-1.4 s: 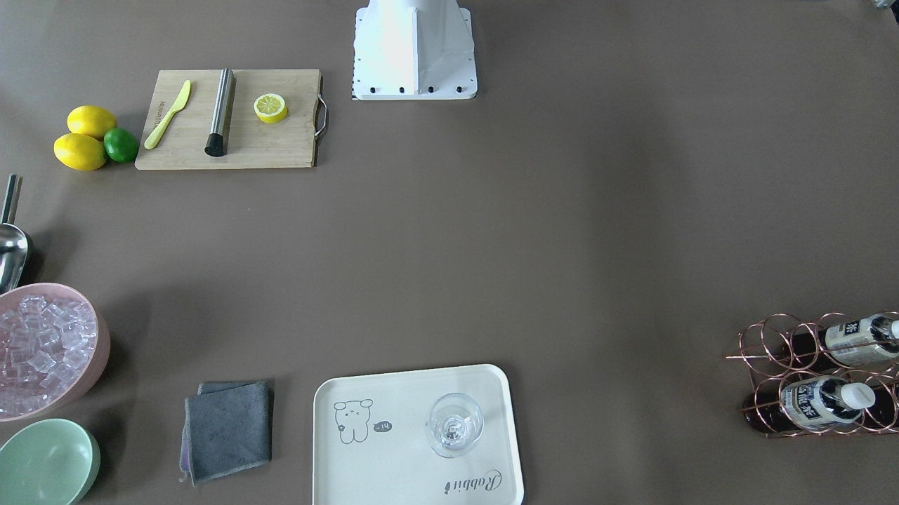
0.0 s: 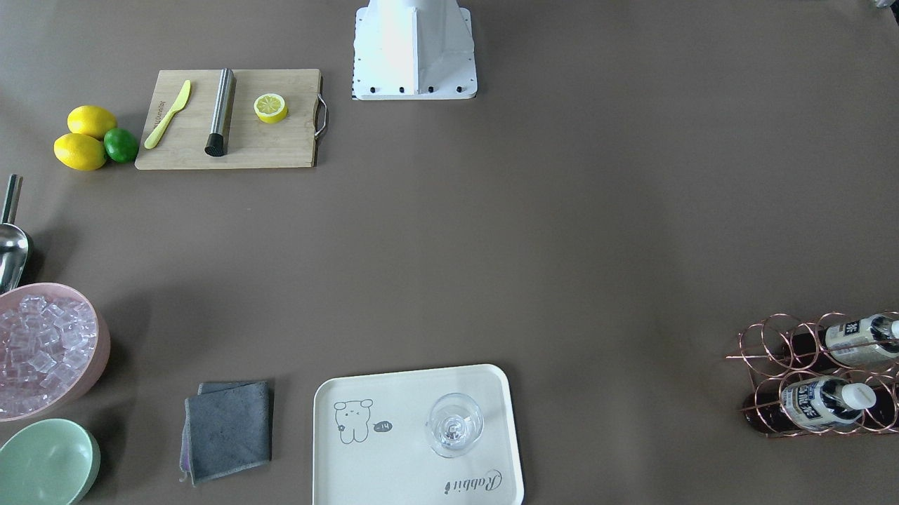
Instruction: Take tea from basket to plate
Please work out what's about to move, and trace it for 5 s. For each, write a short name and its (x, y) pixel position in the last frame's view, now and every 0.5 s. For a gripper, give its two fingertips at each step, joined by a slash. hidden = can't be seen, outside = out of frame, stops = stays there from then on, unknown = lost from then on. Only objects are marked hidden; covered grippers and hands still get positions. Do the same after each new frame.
copper wire basket: (829, 375) (829, 375) (829, 375) (829, 375) (830, 375) (817, 349) (794, 311) (772, 272) (672, 240) (568, 207) (482, 182)
tea bottle with white cap: (808, 404) (808, 404) (808, 404) (808, 404) (809, 405) (787, 379) (751, 340) (715, 301) (616, 269) (514, 237) (429, 212)
tea bottle with white cap: (851, 341) (851, 341) (851, 341) (851, 341) (853, 342) (835, 317) (807, 279) (778, 240) (676, 209) (571, 178) (484, 154)
tea bottle with white cap: (896, 407) (896, 407) (896, 407) (896, 407) (897, 407) (883, 381) (862, 343) (841, 305) (738, 268) (631, 232) (543, 204)
robot's left gripper: outside outside outside outside outside outside outside (832, 204)/(842, 219) (702, 146)/(710, 160) (574, 117)/(579, 130) (471, 105)/(474, 117)
robot's right gripper: outside outside outside outside outside outside outside (108, 168)/(64, 218) (211, 130)/(180, 194) (236, 123)/(213, 190) (237, 123)/(215, 190)

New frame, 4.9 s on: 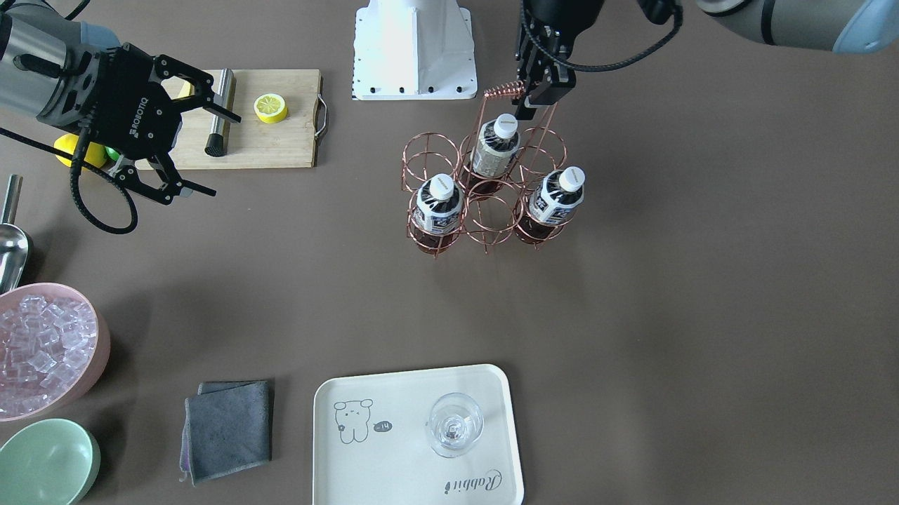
copper wire basket: (489, 182) (460, 180) (434, 178) stops
tea bottle with white cap: (437, 213) (407, 210) (379, 206) stops
tea bottle with white cap: (492, 154) (462, 154) (435, 153) (432, 156) stops
tea bottle with white cap: (551, 205) (519, 201) (490, 198) (486, 201) stops
robot's left gripper: (490, 105)/(493, 118) (444, 102)/(446, 114) (438, 104)/(440, 115) (434, 107)/(435, 119) stops
robot's right gripper: (237, 123)/(215, 190) (237, 114)/(219, 181) (230, 114)/(214, 179) (229, 128)/(215, 192) (222, 176)/(205, 236) (225, 177)/(204, 237) (253, 175)/(231, 234) (267, 167)/(246, 226) (296, 142)/(282, 201) (364, 106)/(359, 161) (351, 133)/(341, 186)

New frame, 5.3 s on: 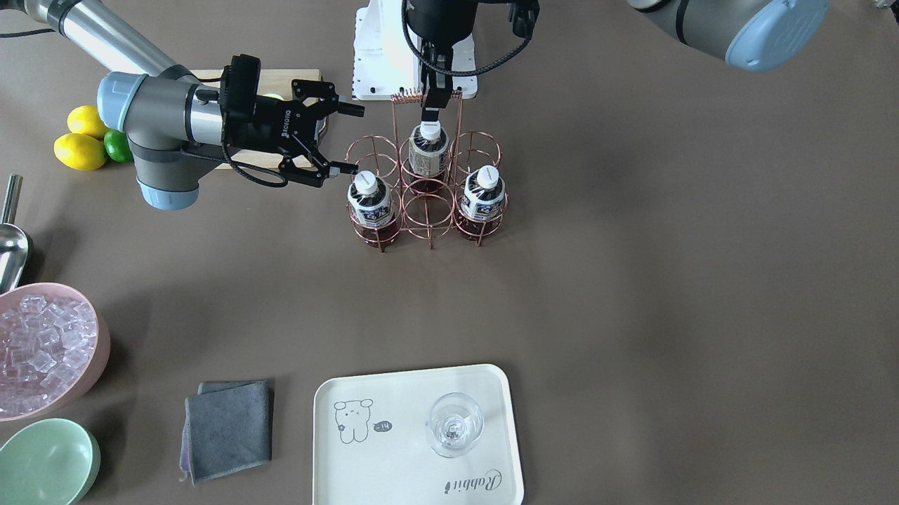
copper wire basket: (428, 181) (428, 181) (428, 181) (428, 183) (427, 185) (425, 186) (421, 185) (428, 186) (440, 186) (552, 245) (679, 312)
tea bottle with white cap: (372, 208) (372, 208) (372, 208) (368, 202) (364, 195) (356, 191) (329, 207) (312, 282) (297, 376) (311, 396) (330, 404)
tea bottle with white cap: (428, 159) (428, 159) (428, 159) (426, 159) (424, 159) (421, 160) (421, 159) (431, 160) (442, 162) (562, 215) (698, 276)
tea bottle with white cap: (482, 203) (482, 203) (482, 203) (481, 203) (481, 202) (480, 202) (478, 205) (487, 208) (500, 211) (617, 271) (750, 339)
robot's left gripper: (430, 111)/(431, 122) (430, 111)/(431, 123) (430, 111)/(431, 122) (431, 112)/(432, 123) (431, 112)/(432, 123) (431, 112)/(432, 124) (434, 111)/(435, 122) (449, 109)/(451, 120) (477, 114)/(478, 125) (572, 154)/(575, 167) (855, 256)/(865, 274)
robot's right gripper: (342, 144)/(329, 199) (378, 142)/(368, 195) (381, 151)/(371, 200) (384, 163)/(376, 196) (380, 170)/(375, 190) (362, 149)/(354, 173) (323, 181)/(309, 209) (296, 311)/(275, 338) (324, 392)/(301, 415) (359, 411)/(336, 431) (361, 403)/(339, 422)

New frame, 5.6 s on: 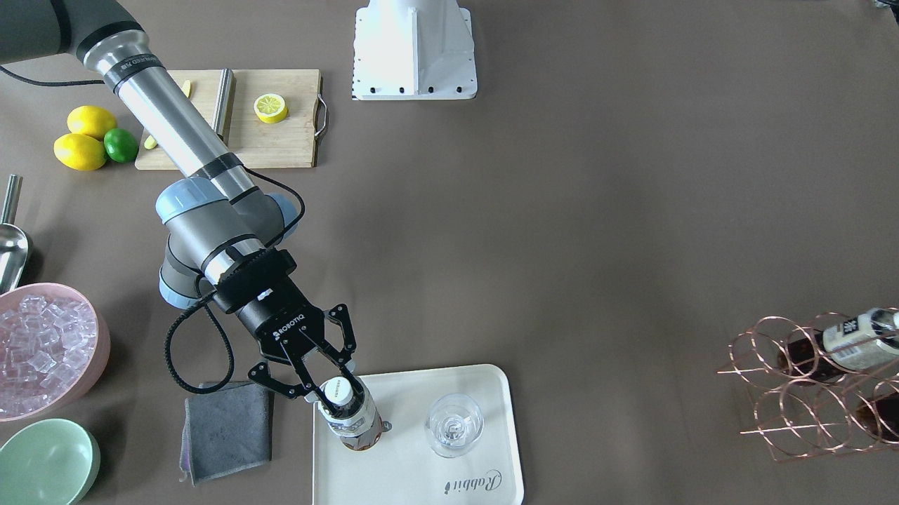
copper wire basket: (820, 387) (837, 383) (853, 378) (858, 387) (856, 393) (852, 397) stops
tea bottle with white cap: (850, 344) (865, 344) (880, 345) (880, 356) (877, 363) (874, 367) stops
robot's right gripper: (362, 390)/(340, 408) (370, 379)/(334, 410) (364, 380)/(303, 440) (312, 384)/(249, 450) (242, 355)/(174, 407) (169, 280)/(102, 311) (43, 213)/outside outside outside outside outside

